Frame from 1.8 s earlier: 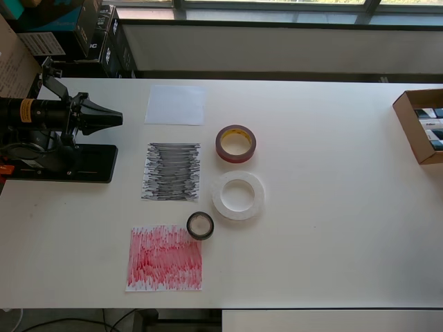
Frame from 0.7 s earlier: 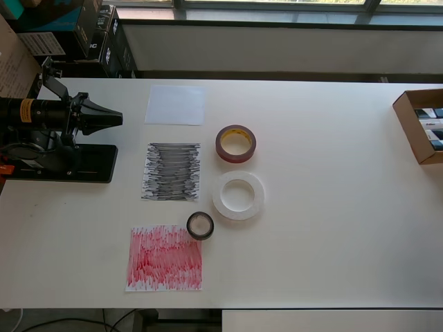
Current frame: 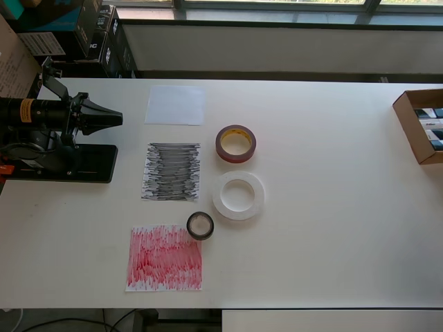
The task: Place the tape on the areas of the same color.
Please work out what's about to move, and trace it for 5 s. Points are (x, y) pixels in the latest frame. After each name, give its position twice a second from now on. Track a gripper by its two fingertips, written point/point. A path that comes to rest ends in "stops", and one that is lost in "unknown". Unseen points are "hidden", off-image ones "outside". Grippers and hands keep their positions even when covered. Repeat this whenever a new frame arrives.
robot's right gripper: (122, 118)/(122, 118) (122, 118)/(122, 118) (122, 118)/(122, 118) (122, 118)/(122, 118) (120, 109)/(120, 109) (154, 57)/(154, 57) (229, 51)/(229, 51) (242, 100)/(242, 100) (240, 128)/(240, 128) (243, 140)/(243, 143) (242, 141)/(242, 148)

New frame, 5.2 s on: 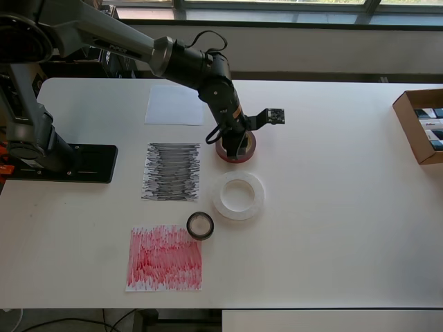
robot's right gripper: (242, 141)/(242, 149) (242, 147)/(242, 155) (239, 153)/(238, 162) (225, 166)/(225, 176) (196, 186)/(195, 196) (198, 193)/(197, 203) (218, 190)/(215, 200) (227, 198)/(224, 208) (233, 209)/(230, 219) stops

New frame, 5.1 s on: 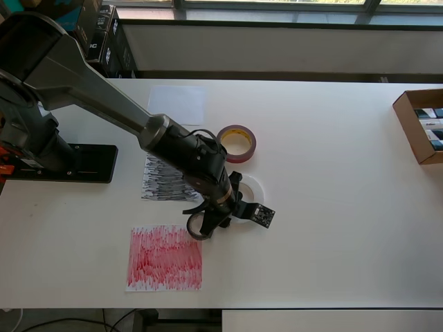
white tape roll: (238, 199) (239, 201) (255, 156) (209, 89) (168, 80) (177, 89) (180, 103) (176, 100) (176, 101) stops
robot's right gripper: (231, 211)/(227, 220) (231, 213)/(228, 219) (250, 169)/(249, 175) (214, 97)/(217, 101) (178, 88)/(181, 91) (187, 101)/(190, 104) (186, 111)/(188, 115) (183, 108)/(186, 111) (183, 109)/(186, 113) (182, 112)/(185, 116) (184, 107)/(189, 114)

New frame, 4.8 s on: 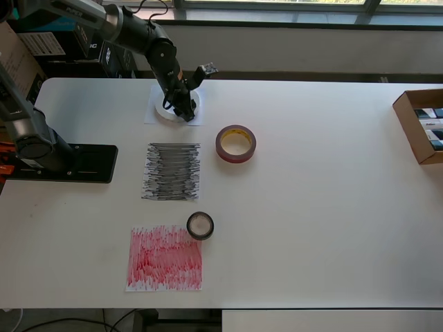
black tape roll: (200, 226) (200, 226) (200, 226) (200, 226) (200, 226) (200, 226) (200, 226) (200, 226) (201, 225) (207, 217) (206, 193)
robot's right gripper: (184, 109)/(189, 116) (193, 100)/(198, 107) (213, 118)/(215, 128) (203, 171)/(201, 183) (209, 199)/(206, 211) (206, 205)/(203, 218) (209, 208)/(206, 221) (209, 209)/(206, 221) (209, 211)/(206, 222) (207, 215)/(206, 217) (215, 178)/(214, 180)

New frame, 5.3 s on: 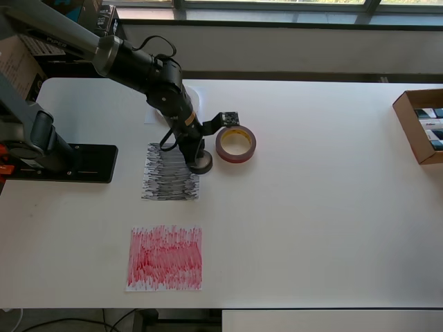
black tape roll: (199, 162) (193, 165) (186, 167) (180, 169) (175, 169) stops
robot's right gripper: (199, 151)/(200, 153) (183, 151)/(183, 153) (183, 158)/(183, 160) (178, 159)/(179, 161) (174, 157)/(175, 159) (172, 158)/(173, 160) (171, 154)/(174, 160) (187, 133)/(191, 139) (223, 116)/(223, 124) (226, 141)/(224, 148) (225, 141)/(222, 152)

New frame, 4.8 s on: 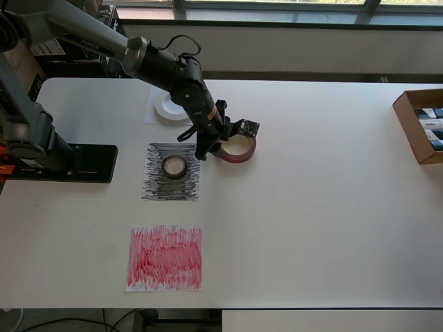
red tape roll: (236, 144) (236, 144) (236, 144) (236, 144) (238, 148) (241, 147) (212, 177) (181, 210) (149, 244) (156, 252) (163, 258)
robot's right gripper: (223, 141)/(220, 151) (225, 146)/(221, 156) (233, 146)/(228, 157) (234, 153)/(230, 163) (233, 159)/(231, 164) (235, 157)/(234, 160) (206, 181)/(205, 185) (164, 237)/(162, 241) (138, 260)/(135, 264) (146, 268)/(143, 273) (152, 275)/(149, 279)

